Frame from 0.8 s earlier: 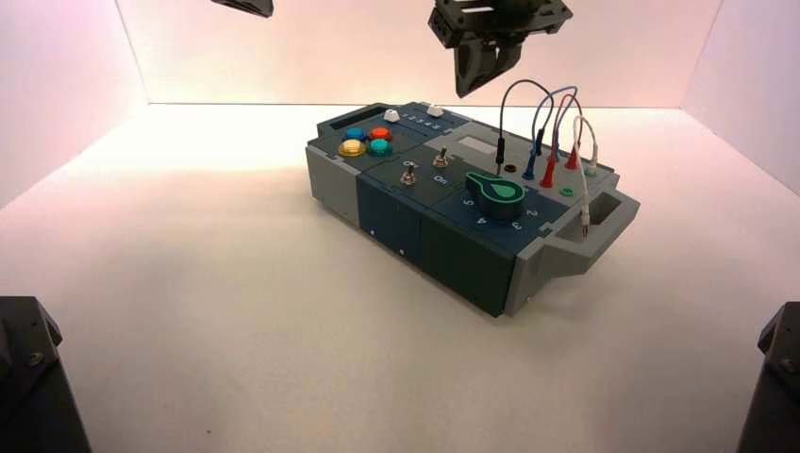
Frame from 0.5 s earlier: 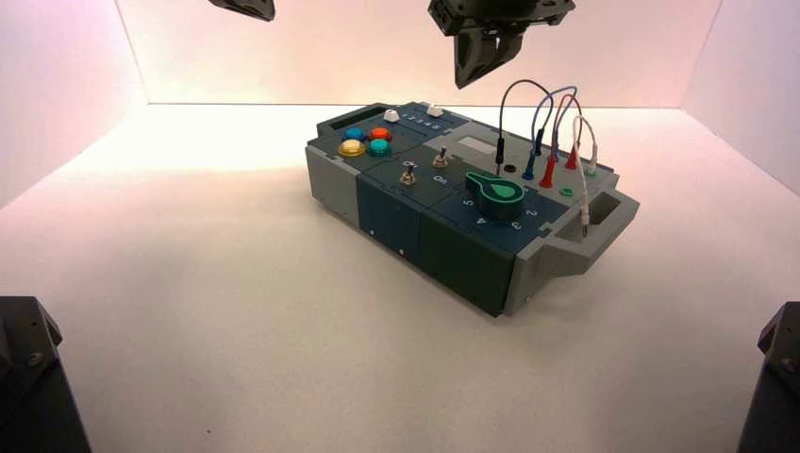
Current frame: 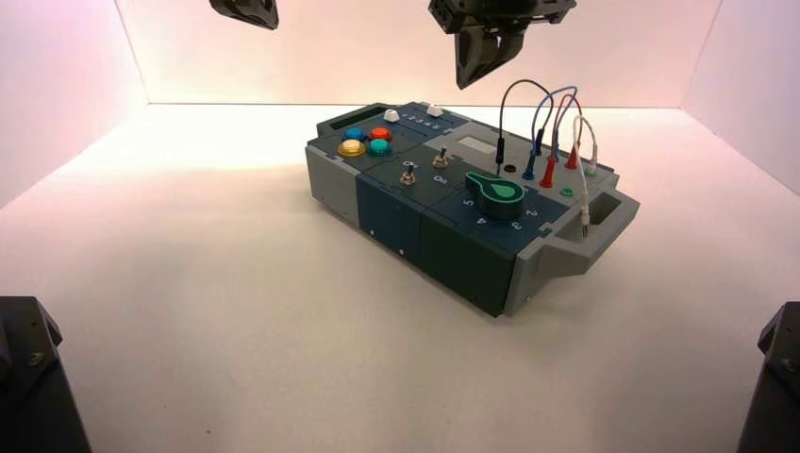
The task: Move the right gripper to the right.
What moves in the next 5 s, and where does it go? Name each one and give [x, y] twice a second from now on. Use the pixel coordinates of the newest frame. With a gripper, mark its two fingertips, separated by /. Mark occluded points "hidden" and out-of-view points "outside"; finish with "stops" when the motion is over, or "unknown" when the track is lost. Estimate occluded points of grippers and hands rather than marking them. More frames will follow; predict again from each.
robot's left gripper: [272, 19]/[272, 19] [272, 17]/[272, 17] [272, 18]/[272, 18] [272, 17]/[272, 17] [273, 19]/[273, 19] [272, 23]/[272, 23] [276, 28]/[276, 28] [277, 30]/[277, 30] [279, 34]/[279, 34] [281, 26]/[281, 26] [282, 33]/[282, 33]
robot's right gripper: [465, 77]/[465, 77] [470, 75]/[470, 75] [517, 74]/[517, 74] [564, 69]/[564, 69] [609, 79]/[609, 79] [649, 78]/[650, 78] [668, 69]/[668, 69] [667, 69]/[667, 69] [660, 88]/[661, 88] [659, 88]/[660, 88] [647, 84]/[647, 84]

